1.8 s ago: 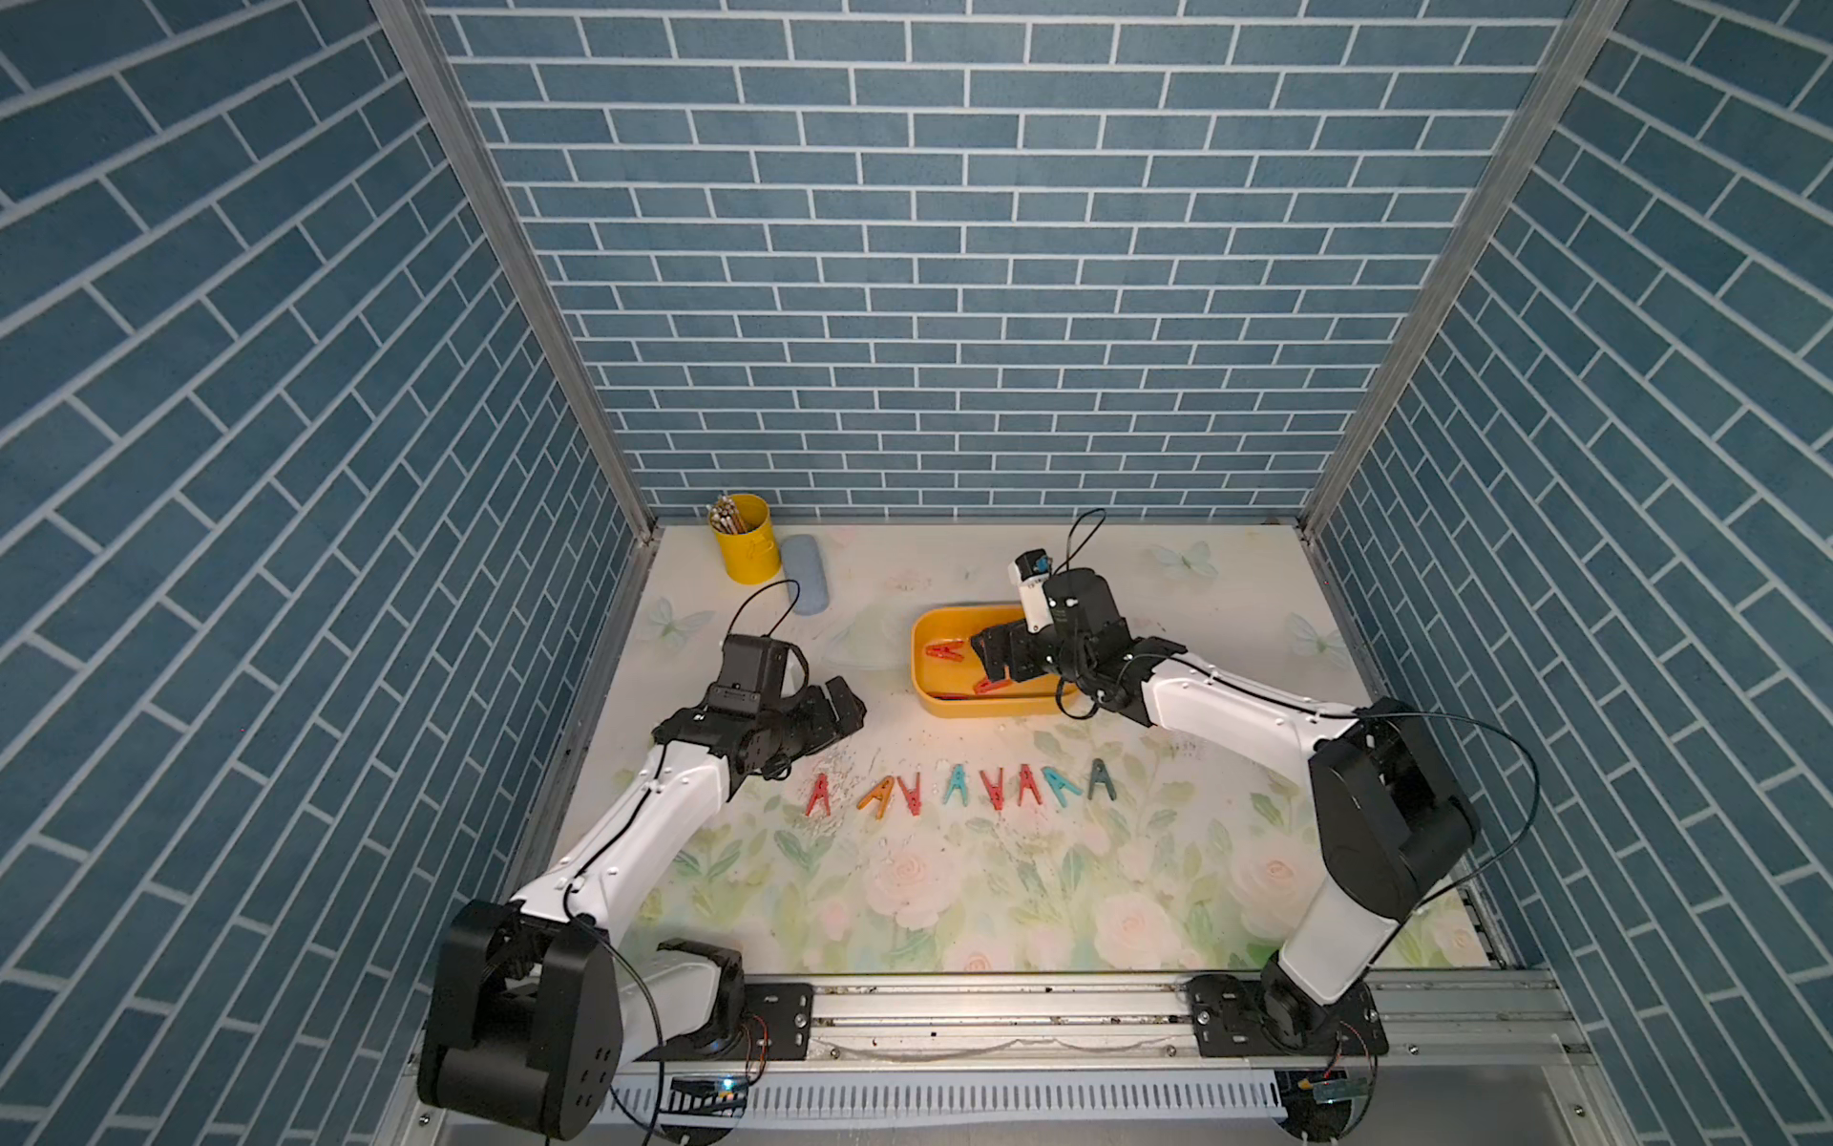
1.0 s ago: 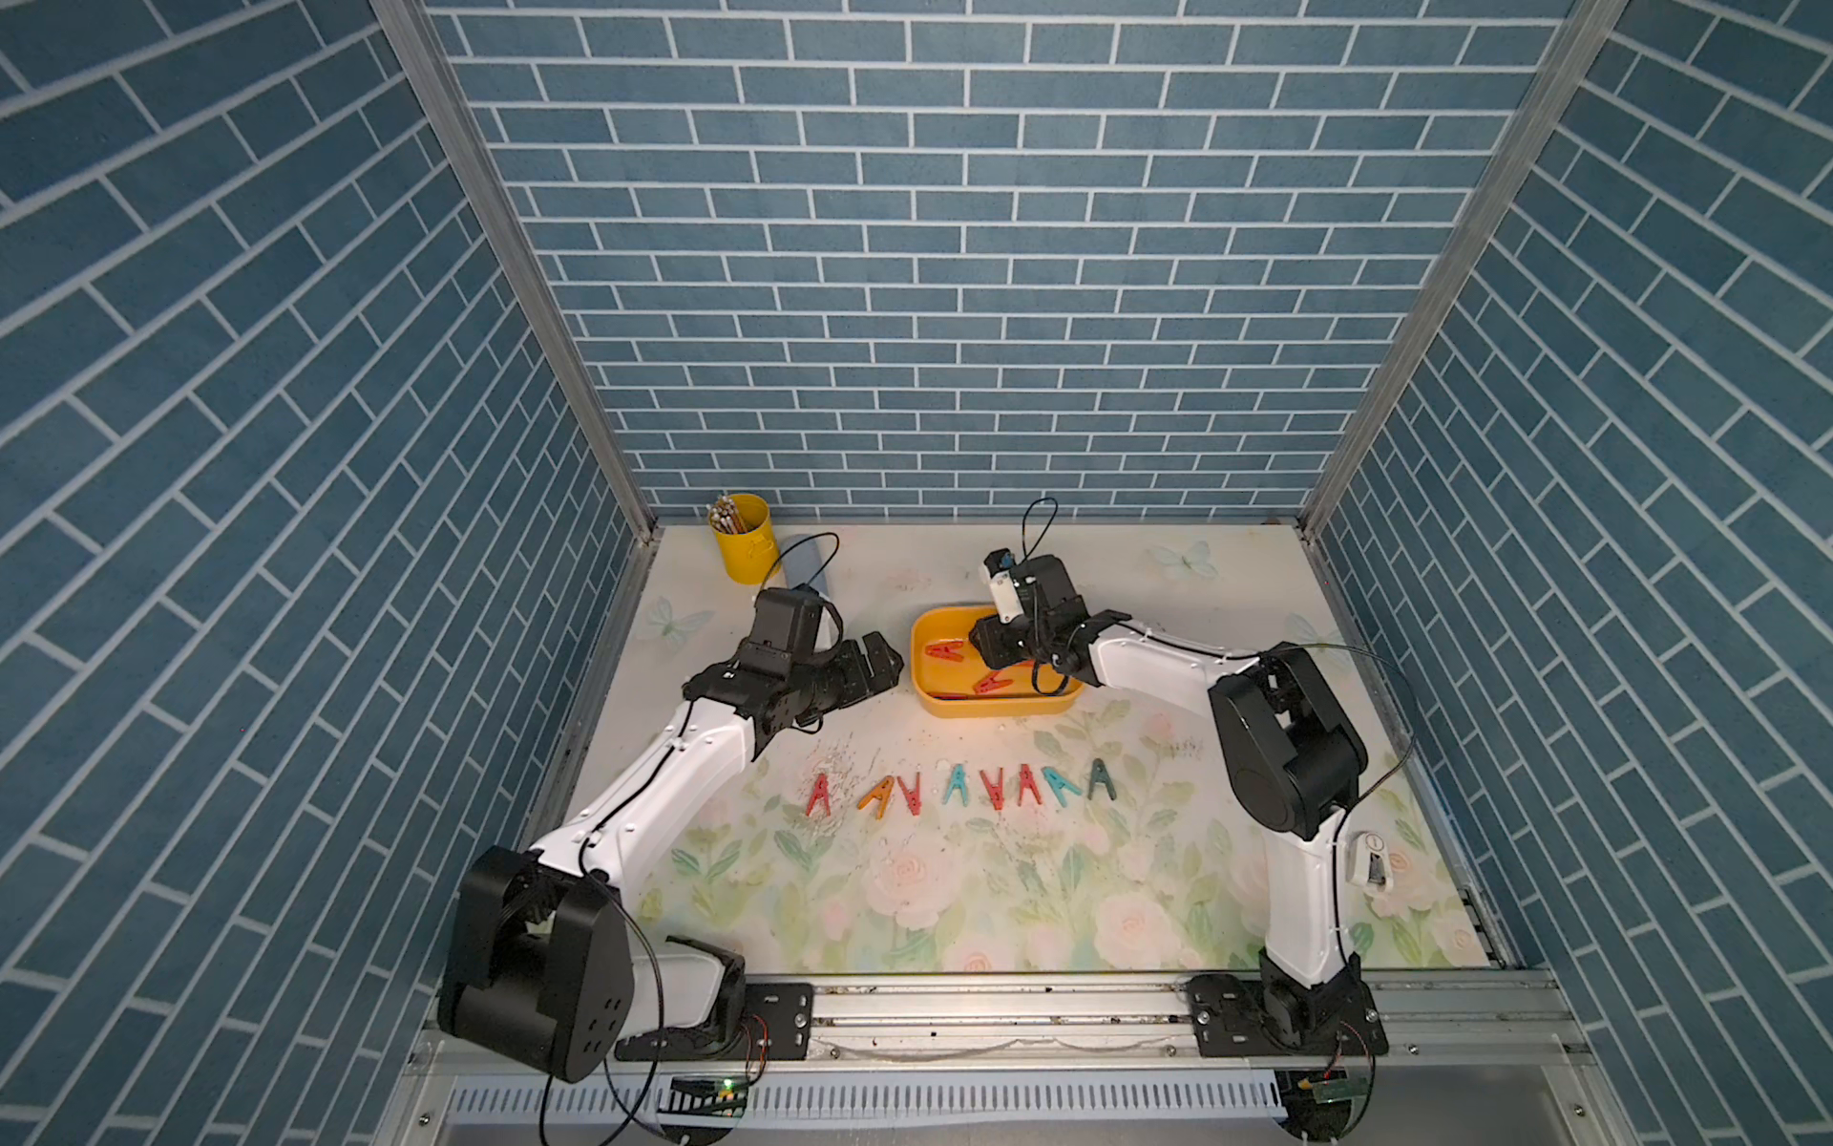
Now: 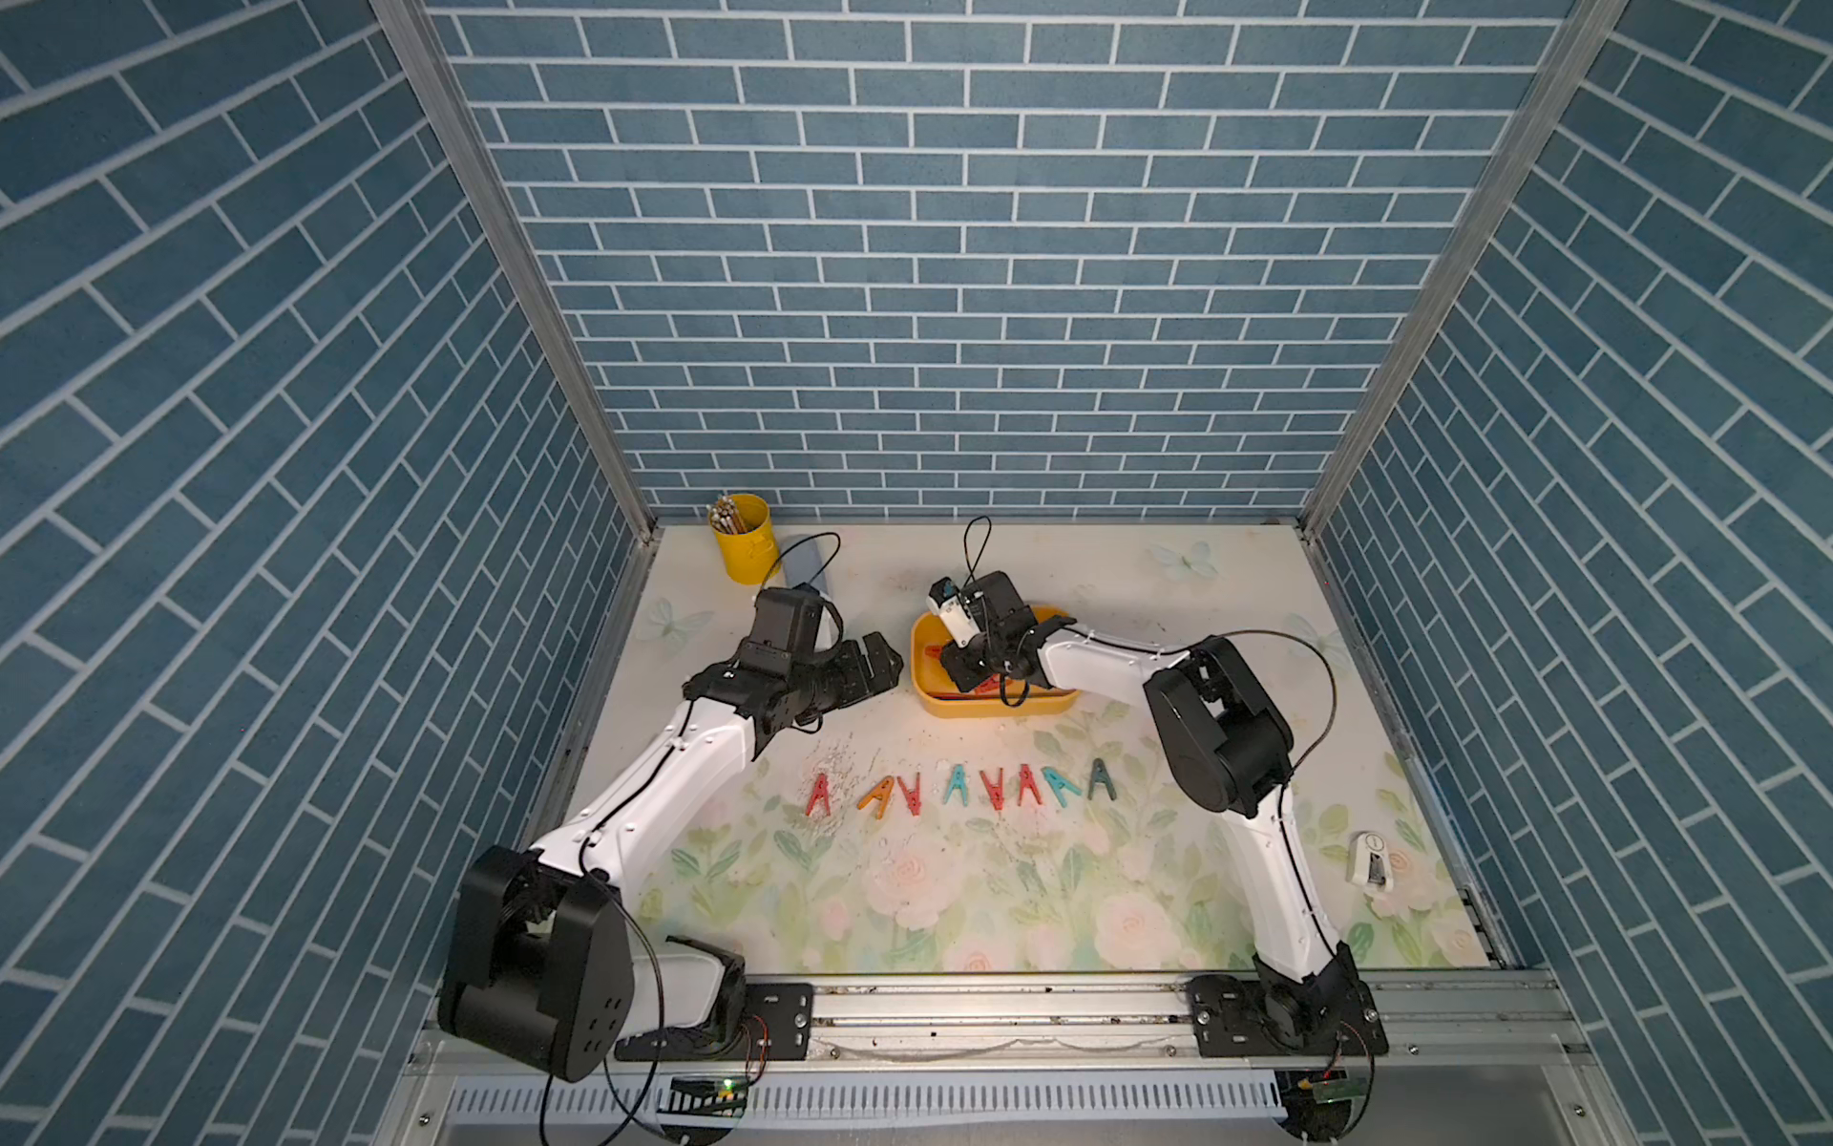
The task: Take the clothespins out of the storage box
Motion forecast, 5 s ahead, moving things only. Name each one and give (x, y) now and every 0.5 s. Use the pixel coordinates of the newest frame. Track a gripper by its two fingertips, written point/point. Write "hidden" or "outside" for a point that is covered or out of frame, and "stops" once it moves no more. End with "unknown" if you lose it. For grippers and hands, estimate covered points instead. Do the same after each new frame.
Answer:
red clothespin: (948, 650) hidden hidden hidden (1111, 759) (1134, 782) stops
robot's left gripper: (843, 689)/(902, 662) (843, 688)/(903, 662) (866, 688)/(926, 666) (915, 684)/(977, 670) (932, 685)/(995, 675) (933, 687)/(997, 677) (930, 686)/(994, 676) (934, 681)/(998, 670) (952, 664)/(999, 653) (978, 655)/(1012, 649) (986, 647)/(1019, 649)
robot's right gripper: (940, 663)/(951, 655) (947, 666)/(949, 664) (975, 652)/(978, 651) (1049, 705)/(1052, 704) (1100, 760)/(1104, 760) (1129, 794)/(1132, 794) (1125, 796)/(1144, 797) (1091, 731)/(1143, 732) (1056, 678)/(1125, 676) (1060, 656)/(1126, 654) (1060, 656)/(1125, 655)

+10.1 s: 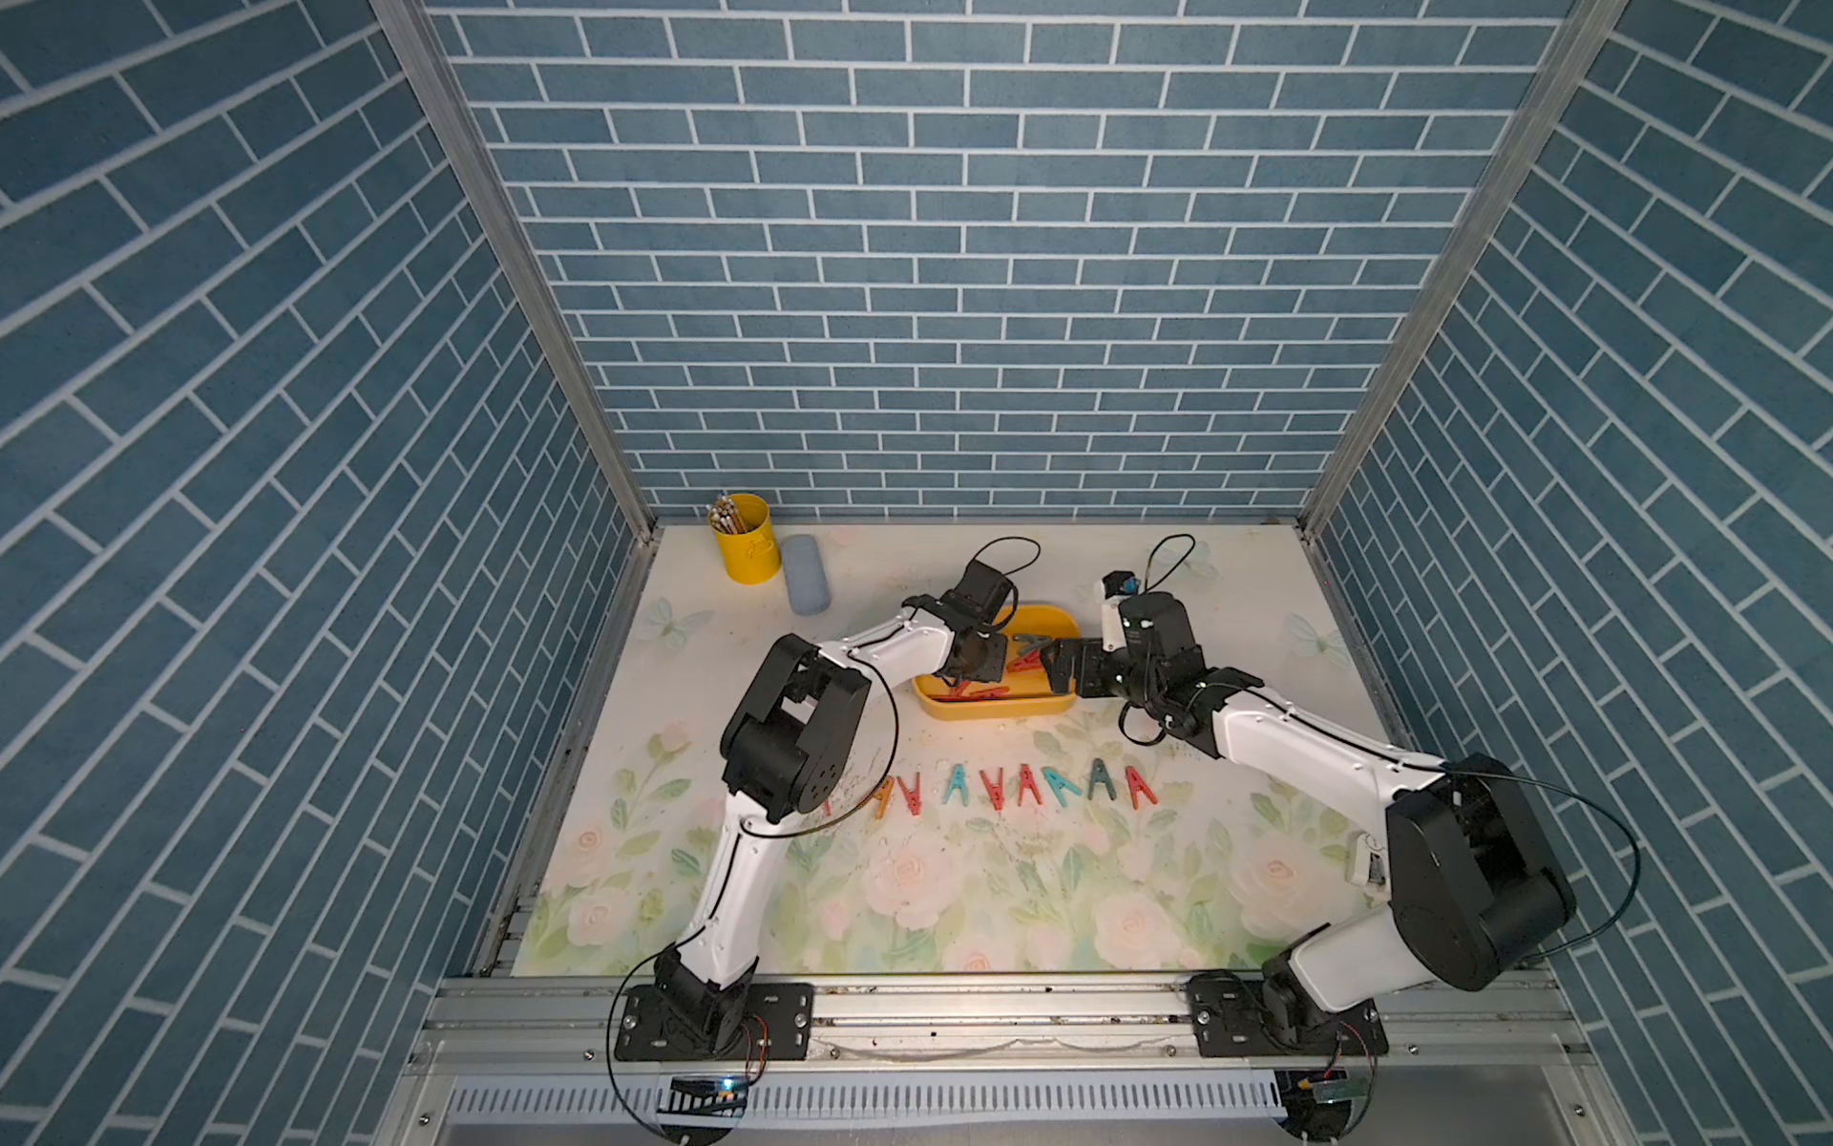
robot's left gripper: (972, 661)/(985, 663) (961, 652)/(983, 653) (959, 657)/(973, 659) (965, 655)/(970, 656) (956, 680)/(961, 680) (958, 784)/(964, 784) (959, 862)/(965, 861) (945, 866)/(986, 858) (928, 781)/(998, 764) (877, 691)/(946, 669) (865, 651)/(932, 633)
robot's right gripper: (1043, 653)/(1104, 653) (1039, 650)/(1100, 650) (1038, 652)/(1098, 652) (1037, 651)/(1098, 651) (1047, 681)/(1104, 679) (1054, 722)/(1108, 714) (1051, 733)/(1104, 723) (1051, 736)/(1104, 726) (1041, 711)/(1098, 704) (1018, 657)/(1069, 656) (1009, 640)/(1036, 642)

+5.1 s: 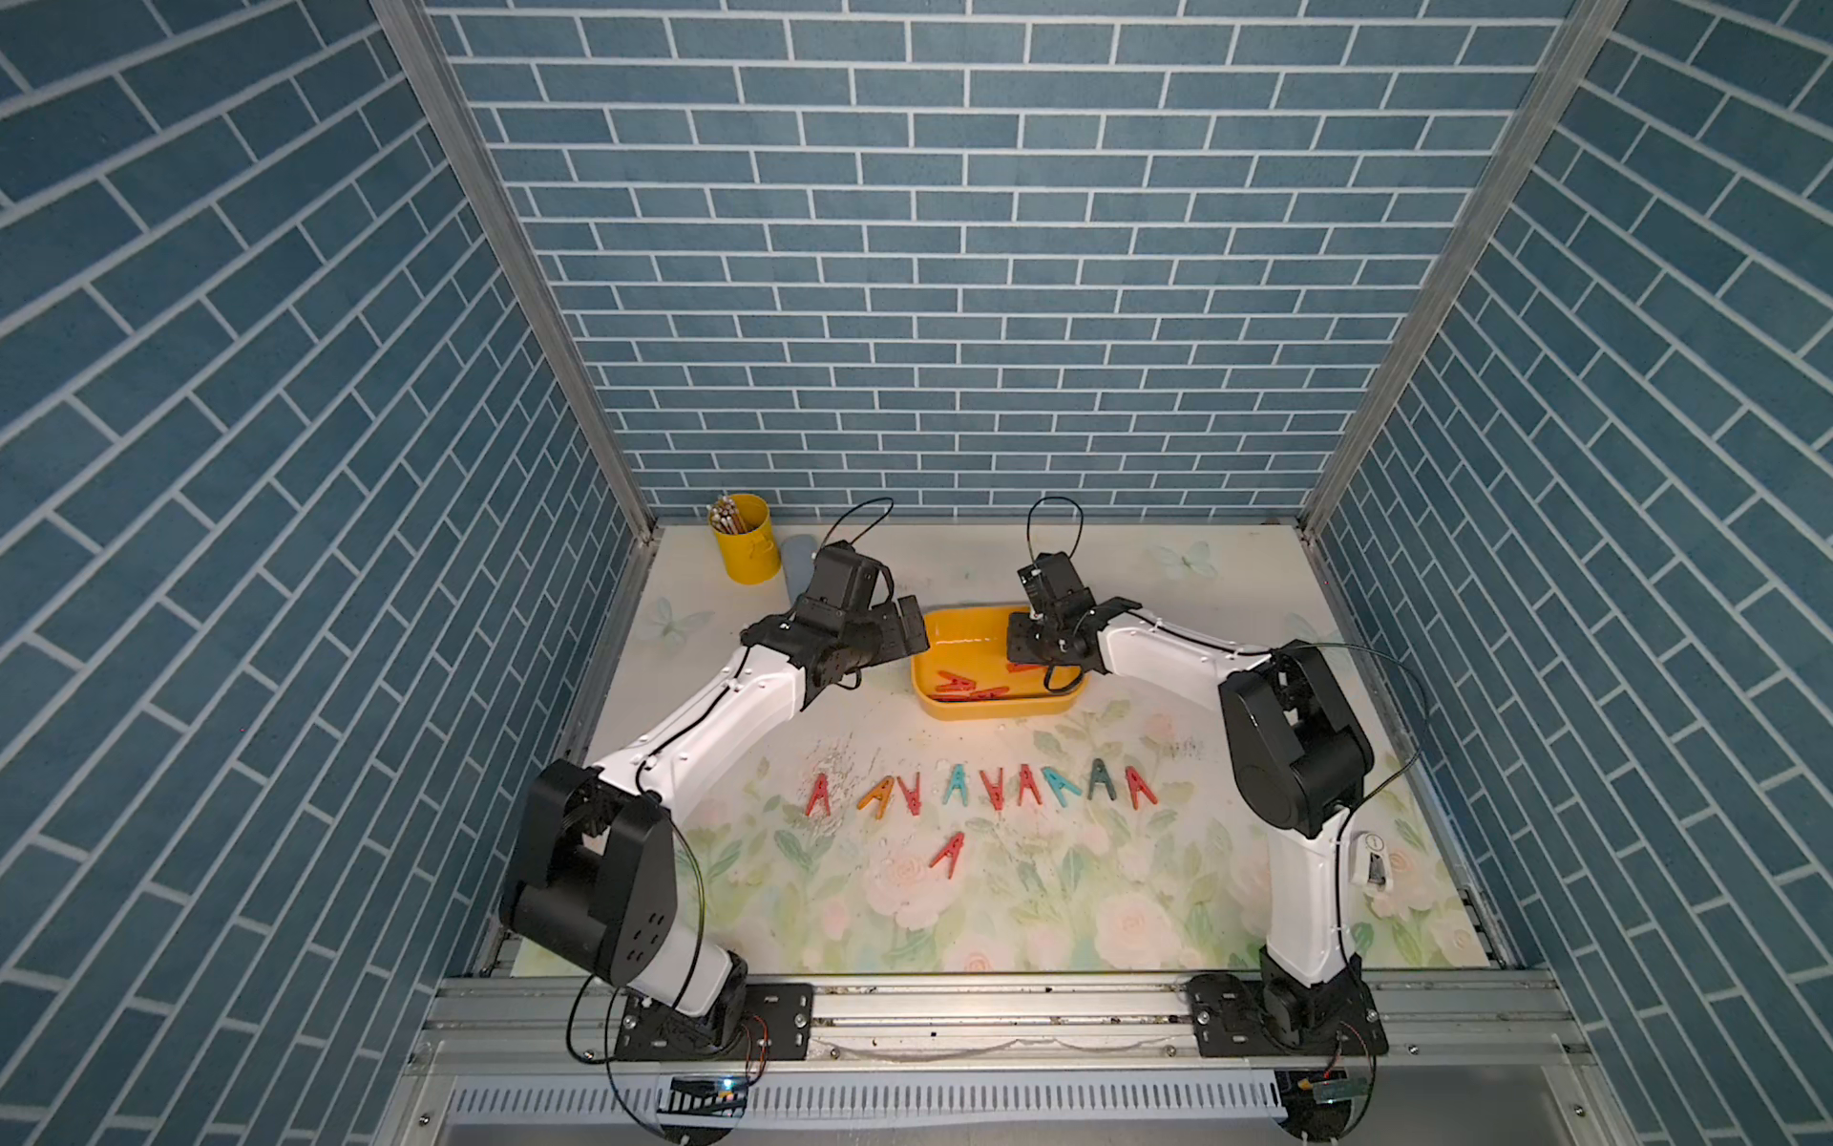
robot's left gripper: (858, 643)/(923, 624) (853, 642)/(916, 622) (852, 641)/(915, 622) (855, 643)/(917, 623) (857, 643)/(919, 624) (856, 643)/(918, 624) (857, 643)/(919, 624) (876, 649)/(938, 632) (920, 673)/(985, 661) (920, 685)/(988, 672) (896, 701)/(965, 688)
robot's right gripper: (1008, 640)/(1033, 642) (1011, 641)/(1036, 644) (1022, 646)/(1032, 647) (1030, 638)/(1040, 640) (1034, 649)/(1049, 651) (1040, 663)/(1050, 665) (1043, 660)/(1046, 661) (1062, 647)/(1065, 648) (1116, 733)/(1120, 733) (1088, 819)/(1091, 819) (1018, 863)/(1021, 862)

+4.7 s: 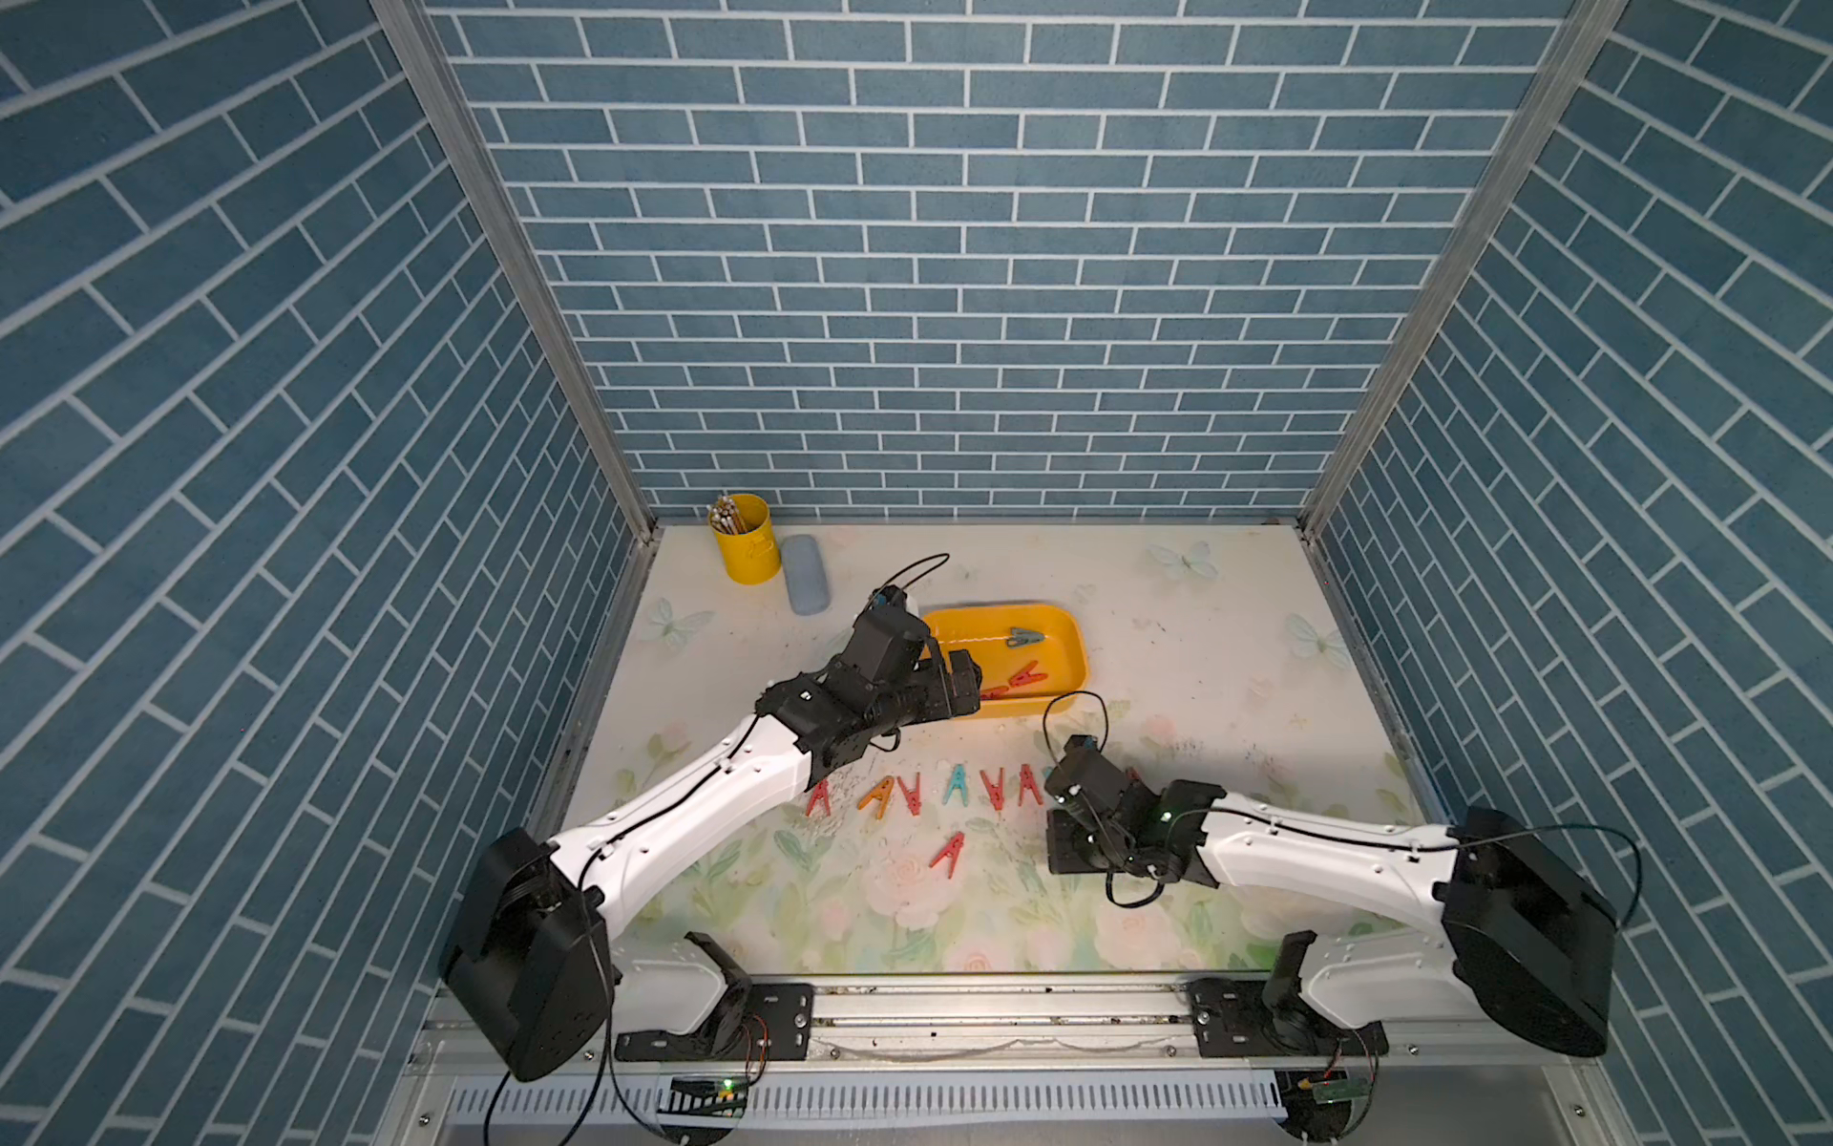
robot's left gripper: (912, 687)/(980, 674) (888, 708)/(957, 695) (883, 719)/(952, 705) (929, 697)/(998, 688) (982, 662)/(1035, 662) (1002, 659)/(1034, 651) (1001, 630)/(1040, 616) (1012, 632)/(1035, 626) (1012, 627)/(1028, 621) (1019, 630)/(1037, 623) (1028, 634)/(1043, 628)
robot's right gripper: (1053, 844)/(1057, 844) (1007, 870)/(1011, 870) (994, 862)/(1017, 861) (1023, 761)/(1076, 764) (1063, 710)/(1131, 720) (1076, 687)/(1142, 699) stops

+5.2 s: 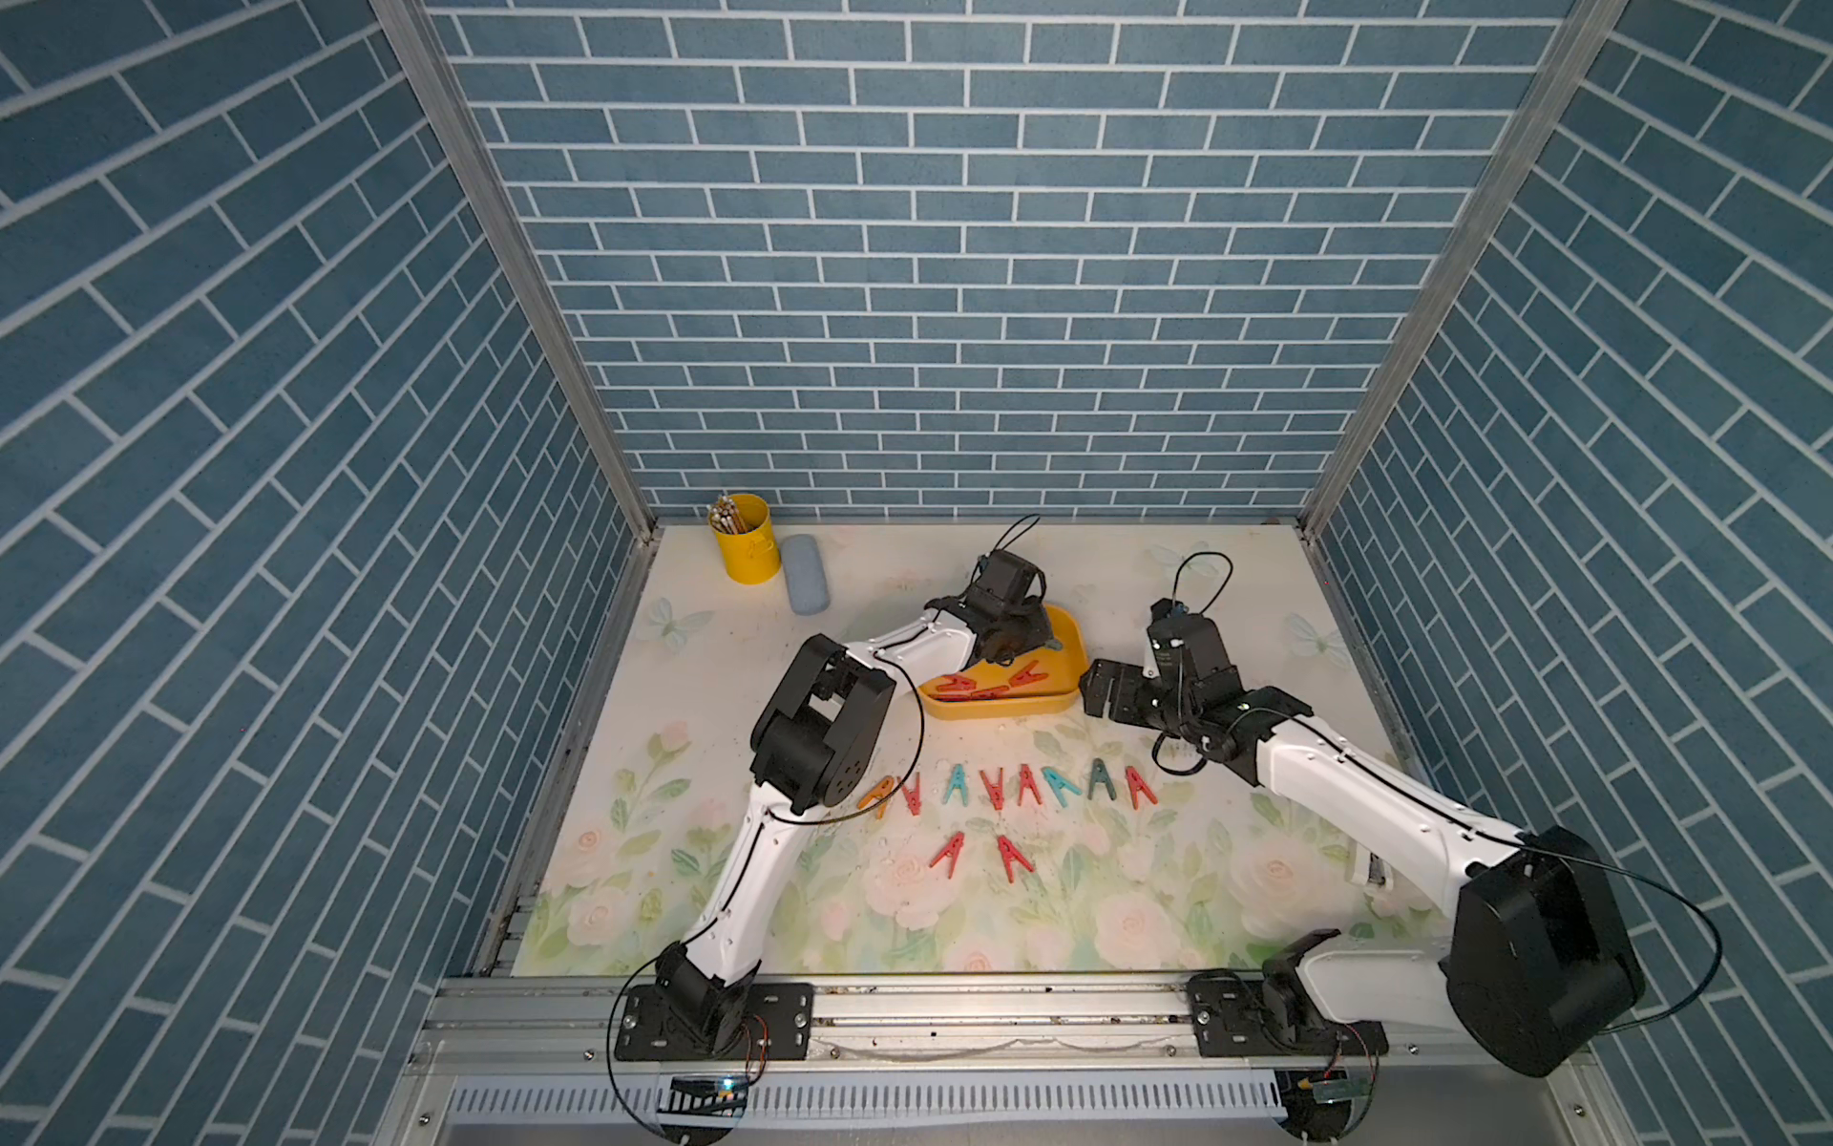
grey-blue clothespin: (1042, 639) (1031, 645) hidden hidden (894, 848) stops
robot's left gripper: (1036, 631)/(1042, 629) (1032, 633)/(1035, 631) (982, 640)/(987, 639) (901, 724)/(906, 723) (889, 819)/(894, 819) (907, 848)/(912, 848) (893, 834)/(944, 833) (887, 741)/(960, 734) (874, 685)/(943, 673) (876, 666)/(944, 655) (876, 666)/(943, 656)
robot's right gripper: (1083, 681)/(1148, 694) (1079, 679)/(1143, 692) (1055, 678)/(1117, 682) (1006, 703)/(1066, 695) (993, 713)/(1053, 701) (997, 720)/(1058, 708) (1002, 716)/(1065, 705) (1024, 676)/(1089, 673) (1064, 651)/(1108, 651) (1065, 656)/(1086, 656) (1067, 648)/(1072, 648)

